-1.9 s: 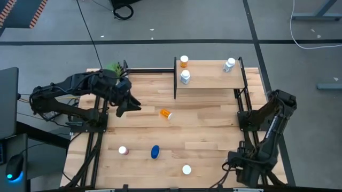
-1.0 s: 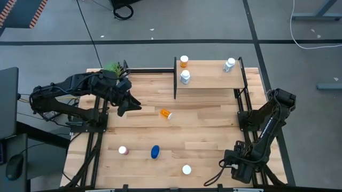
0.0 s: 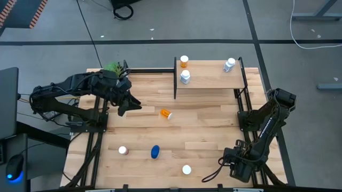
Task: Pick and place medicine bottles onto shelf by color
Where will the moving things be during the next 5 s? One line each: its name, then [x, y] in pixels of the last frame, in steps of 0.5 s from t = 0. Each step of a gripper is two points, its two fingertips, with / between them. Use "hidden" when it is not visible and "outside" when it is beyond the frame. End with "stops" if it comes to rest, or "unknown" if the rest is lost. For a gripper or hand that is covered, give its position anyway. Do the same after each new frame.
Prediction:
white medicine bottle: hidden hidden [212, 113] [216, 99] [226, 81] [230, 79] stops
robot's right gripper: [232, 165]/[233, 157] [229, 164]/[232, 156] [216, 131]/[220, 124] [213, 95]/[219, 92] [224, 78]/[231, 77] [229, 74]/[236, 73] [229, 77]/[237, 76] [228, 76]/[237, 74] [229, 63]/[239, 62] [227, 64]/[236, 62] [226, 61]/[235, 60]

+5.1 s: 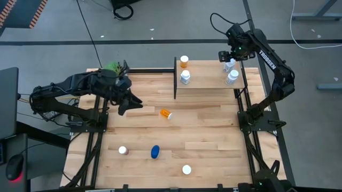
robot's left gripper: [142, 102]/[143, 106] [146, 91]/[146, 96] [146, 90]/[146, 96] [146, 83]/[146, 89] [146, 83]/[146, 89] [146, 83]/[146, 89] [148, 80]/[149, 85] [151, 99]/[150, 105] [156, 117]/[159, 120] [156, 130]/[159, 134] [146, 132]/[155, 138]
robot's right gripper: [227, 61]/[236, 60] [227, 61]/[236, 62] [226, 60]/[235, 62] [226, 62]/[235, 63] [225, 63]/[234, 64] [217, 61]/[226, 60] [208, 67]/[216, 64] [206, 75]/[213, 71] [204, 101]/[210, 96] [209, 121]/[215, 116] [213, 142]/[220, 137]

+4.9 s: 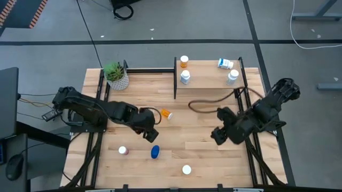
blue-capped bottle: [155, 151] [155, 151] hidden [155, 151] hidden hidden hidden [180, 102] [180, 99] [181, 96] [181, 93]
robot's left gripper: [146, 129]/[155, 136] [146, 145]/[156, 151] [150, 148]/[160, 153] [152, 148]/[161, 153] [155, 149]/[160, 154] [167, 116]/[170, 123] [178, 100]/[178, 107] [178, 95]/[176, 103] [180, 92]/[179, 100] [182, 90]/[181, 98] [183, 89]/[182, 97]
robot's right gripper: [211, 137]/[218, 132] [217, 149]/[223, 143] [222, 152]/[228, 145] [222, 152]/[228, 145] [222, 152]/[228, 145] [218, 148]/[226, 143] [201, 119]/[207, 113] [190, 101]/[194, 89] [183, 98]/[188, 86] [179, 103]/[183, 91] [178, 100]/[183, 89]

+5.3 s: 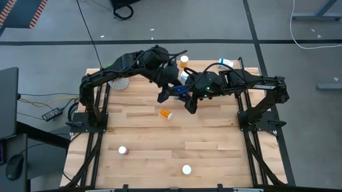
blue-capped bottle: [181, 92] [184, 85] [194, 62] [196, 59] [198, 60] [198, 61] stops
robot's left gripper: [183, 88]/[182, 96] [176, 72]/[176, 82] [168, 57]/[169, 66] [163, 49]/[165, 58] [156, 44]/[158, 53] stops
robot's right gripper: [179, 98]/[182, 90] [183, 92]/[185, 86] [193, 64]/[198, 60] [193, 61]/[199, 59] [193, 62]/[198, 60] [197, 64]/[202, 63] [197, 63]/[202, 61] [196, 63]/[200, 61] [196, 63]/[201, 61] [195, 64]/[201, 61] [195, 58]/[202, 55]

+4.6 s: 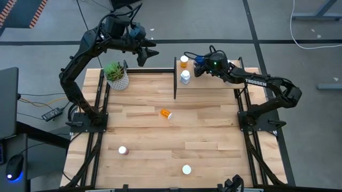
orange pill bottle with white cap: [166, 114] [166, 114] [166, 114] [166, 114] [166, 114] [166, 114] [166, 114] [167, 114] [173, 108] [178, 103] [179, 101]
robot's left gripper: [156, 46]/[158, 53] [156, 46]/[158, 53] [158, 61]/[161, 68] [159, 96]/[156, 104] [165, 105]/[161, 115] [166, 109]/[162, 118] [165, 109]/[161, 118] [166, 111]/[165, 116] [171, 106]/[171, 112] [178, 100]/[178, 107] [179, 100]/[179, 106]
robot's right gripper: [195, 63]/[201, 60] [196, 58]/[202, 55] [197, 55]/[203, 52] [197, 74]/[203, 70] [196, 93]/[201, 89] [192, 97]/[197, 93] [191, 97]/[196, 93] [191, 102]/[195, 97] [192, 106]/[196, 101] [187, 101]/[191, 95] [183, 100]/[189, 94]

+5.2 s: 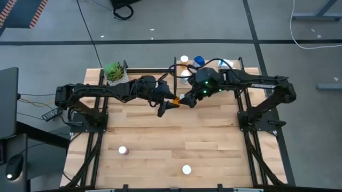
orange pill bottle with white cap: [178, 100] [178, 100] [179, 100] [180, 100] [188, 96] [198, 87] [201, 80] [201, 78] stops
robot's left gripper: [179, 99]/[179, 106] [179, 99]/[179, 106] [180, 99]/[180, 105] [180, 100]/[180, 107] [174, 99]/[174, 107] [168, 86]/[169, 93] [165, 81]/[166, 88] [164, 80]/[165, 87] [162, 78]/[163, 85] stops
robot's right gripper: [179, 102]/[185, 96] [177, 103]/[183, 97] [177, 102]/[182, 97] [178, 102]/[182, 98] [183, 97]/[187, 94] [196, 87]/[201, 84] [197, 82]/[203, 79] [197, 79]/[203, 75] [198, 77]/[204, 73] [198, 76]/[204, 72] [198, 78]/[205, 75]

